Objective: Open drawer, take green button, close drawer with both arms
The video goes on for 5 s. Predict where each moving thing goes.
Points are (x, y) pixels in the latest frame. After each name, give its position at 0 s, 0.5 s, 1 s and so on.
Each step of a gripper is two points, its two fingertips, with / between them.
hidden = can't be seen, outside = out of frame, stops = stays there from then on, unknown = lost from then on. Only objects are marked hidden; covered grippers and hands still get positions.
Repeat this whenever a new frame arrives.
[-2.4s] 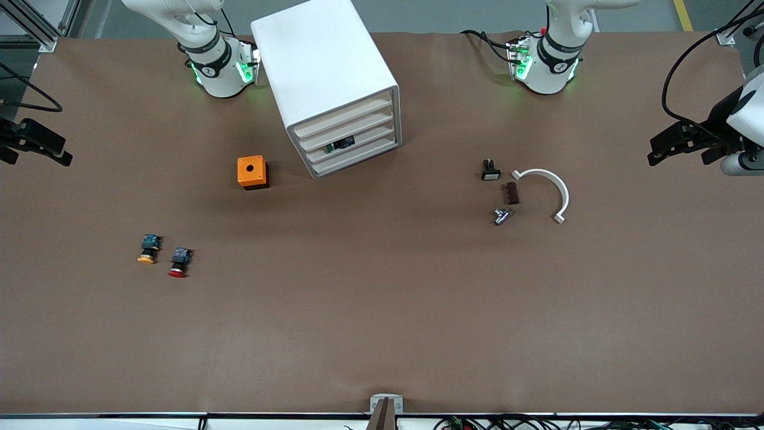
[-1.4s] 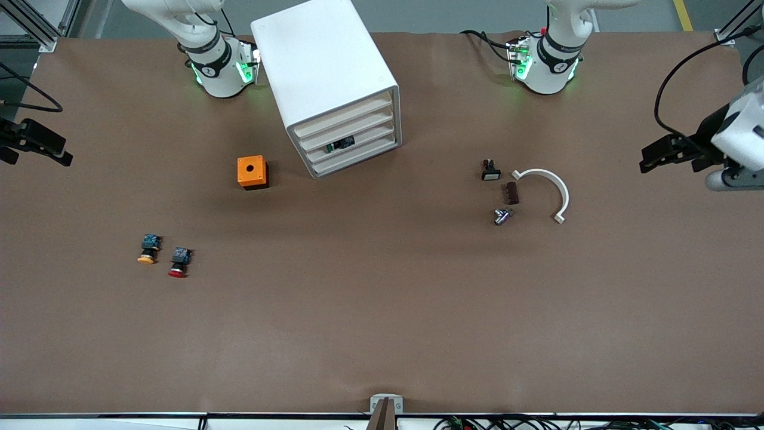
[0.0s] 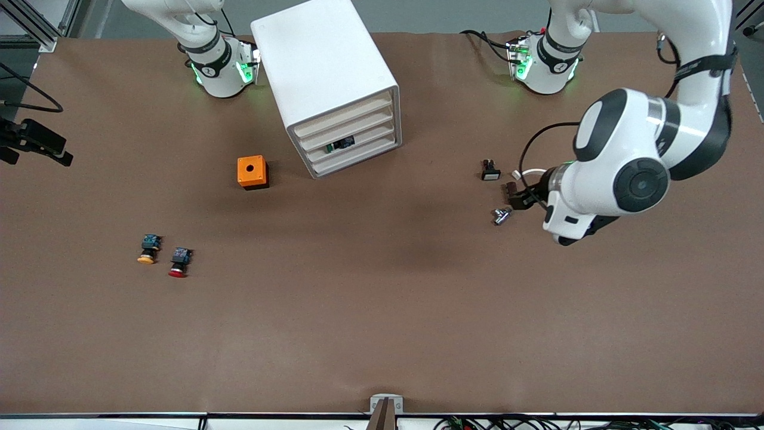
robot's left gripper: (516, 196)/(551, 177) (472, 210)/(491, 179) (448, 209)/(457, 176) (436, 197)/(439, 168) (422, 190)/(423, 164) (403, 180)/(403, 157) (396, 175)/(394, 155) (385, 160)/(384, 146) (380, 143)/(379, 131) (377, 130)/(377, 123) (377, 126)/(377, 124)

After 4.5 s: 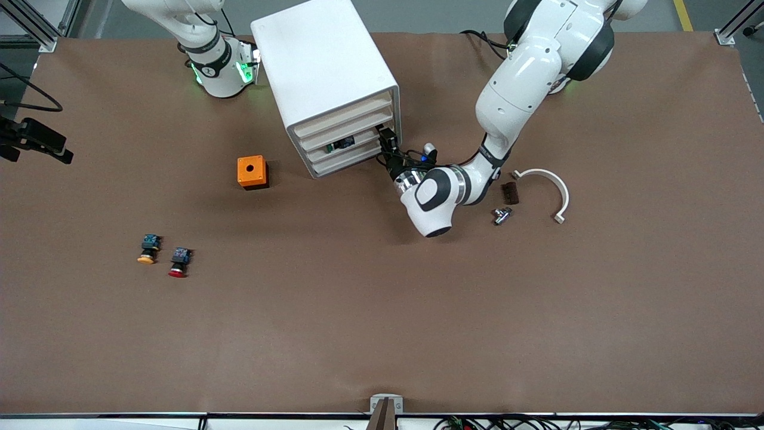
white drawer: (339, 121) (339, 121) (342, 127) (347, 138) (355, 156) (358, 162) stops
green push button: (340, 145) (340, 145) (344, 150) (350, 162) (357, 181) (361, 188) stops
robot's left gripper: (377, 130)/(377, 123) (377, 126)/(377, 124) (379, 130)/(378, 128) (387, 150)/(386, 147) (394, 170)/(394, 166) (398, 178)/(397, 172) (397, 199)/(402, 175) (403, 217)/(417, 188) (416, 234)/(435, 206) (418, 243)/(440, 219) (421, 255)/(445, 233)
robot's right gripper: (19, 157)/(69, 159) (20, 157)/(69, 159) (20, 157)/(69, 159) (21, 157)/(71, 159) (25, 157)/(75, 160) (84, 154)/(127, 167) (167, 150)/(202, 173) (248, 163)/(274, 191) (312, 168)/(331, 196) (342, 167)/(359, 193) (351, 171)/(368, 195)

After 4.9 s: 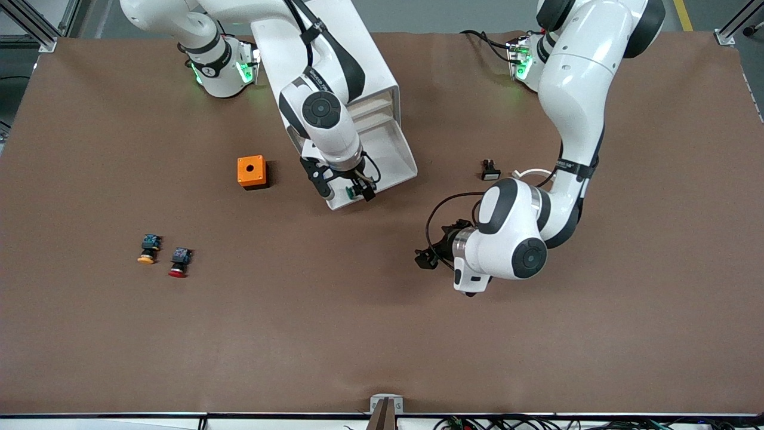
white drawer: (358, 162) (358, 162) (358, 162) (358, 162) (358, 162) (358, 162) (357, 160) (353, 151) (348, 141) (343, 130) (340, 122)
green push button: (361, 188) (360, 189) (359, 190) (329, 209) (284, 234) (226, 257) (204, 266) (206, 268) stops
robot's left gripper: (418, 253)/(443, 231) (427, 270)/(454, 249) (425, 269)/(452, 250) (422, 272)/(450, 253) (403, 252)/(431, 235) (382, 228)/(410, 212) (371, 212)/(399, 198) (359, 195)/(388, 183) (350, 182)/(379, 171) (344, 168)/(372, 158) (340, 162)/(367, 149)
robot's right gripper: (351, 171)/(368, 195) (356, 173)/(370, 195) (360, 181)/(367, 191) (342, 193)/(352, 203) (284, 224)/(296, 232) (221, 248)/(234, 253) (198, 260)/(211, 262) (204, 263)/(216, 265) (197, 263)/(216, 265) (171, 265)/(201, 270) (115, 251)/(152, 253)

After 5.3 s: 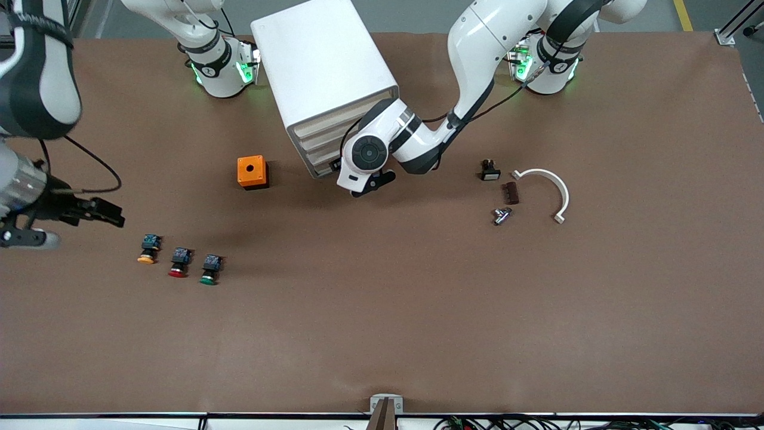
robot's left gripper: (339, 161)/(366, 148) (338, 160)/(364, 147) (339, 165)/(366, 151) (357, 201)/(384, 183) (404, 211)/(435, 193) (467, 207)/(504, 190) (526, 202)/(565, 189) (571, 189)/(612, 181) (615, 169)/(657, 166) (628, 163)/(673, 161) (649, 164)/(698, 162)
robot's right gripper: (79, 222)/(120, 223) (36, 171)/(82, 173) (1, 138)/(53, 139) (6, 148)/(59, 150) (11, 149)/(64, 150) stops

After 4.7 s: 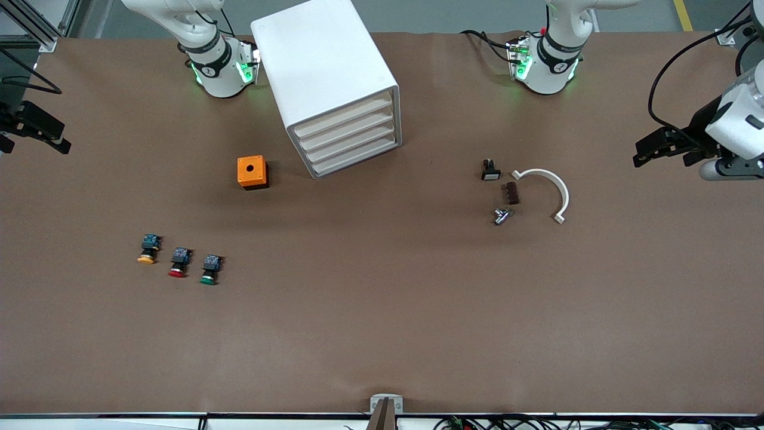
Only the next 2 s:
robot's left gripper: (636, 163)/(683, 162) (653, 162)/(702, 161) (651, 161)/(700, 160) stops

